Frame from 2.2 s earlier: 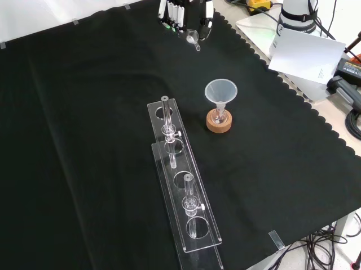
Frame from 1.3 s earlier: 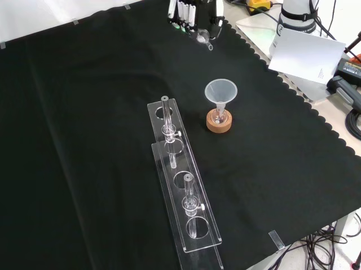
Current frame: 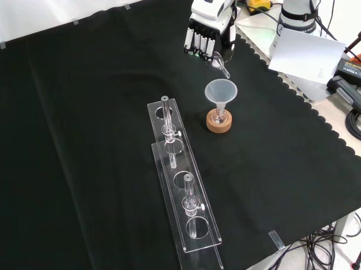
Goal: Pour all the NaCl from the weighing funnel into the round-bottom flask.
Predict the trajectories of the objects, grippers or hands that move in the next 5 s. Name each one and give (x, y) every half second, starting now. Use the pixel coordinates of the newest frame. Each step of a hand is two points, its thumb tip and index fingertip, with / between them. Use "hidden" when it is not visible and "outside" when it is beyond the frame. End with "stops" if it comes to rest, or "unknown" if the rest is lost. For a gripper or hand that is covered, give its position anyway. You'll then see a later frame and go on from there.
clear glass weighing funnel: (219, 64) (214, 67) (213, 68) (212, 69) (213, 70) (213, 72) (214, 73) (217, 74) (217, 75) (214, 75) (212, 74)
five-fingered robot hand: (226, 60)/(210, 64) (221, 62)/(206, 69) (218, 62)/(204, 69) (217, 62)/(204, 69) (216, 62)/(205, 70) (216, 62)/(206, 71) (217, 63)/(208, 72) (219, 64)/(210, 74) (219, 65)/(210, 75) (216, 64)/(208, 75) (214, 64)/(207, 74)

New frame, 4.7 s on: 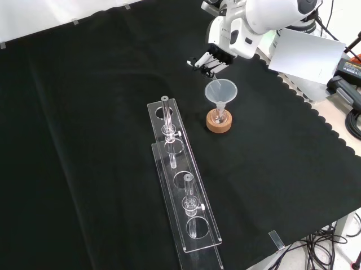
clear glass weighing funnel: (213, 75) (211, 74) (208, 73) (208, 72) (208, 72) (208, 72) (213, 74) (216, 75) (216, 75) (215, 75) (207, 70)
five-fingered robot hand: (215, 64)/(208, 74) (213, 64)/(206, 74) (210, 62)/(204, 72) (209, 61)/(203, 72) (209, 61)/(203, 71) (209, 61)/(204, 71) (214, 63)/(210, 73) (215, 63)/(212, 74) (215, 64)/(212, 74) (215, 64)/(211, 74) (208, 59)/(201, 68)

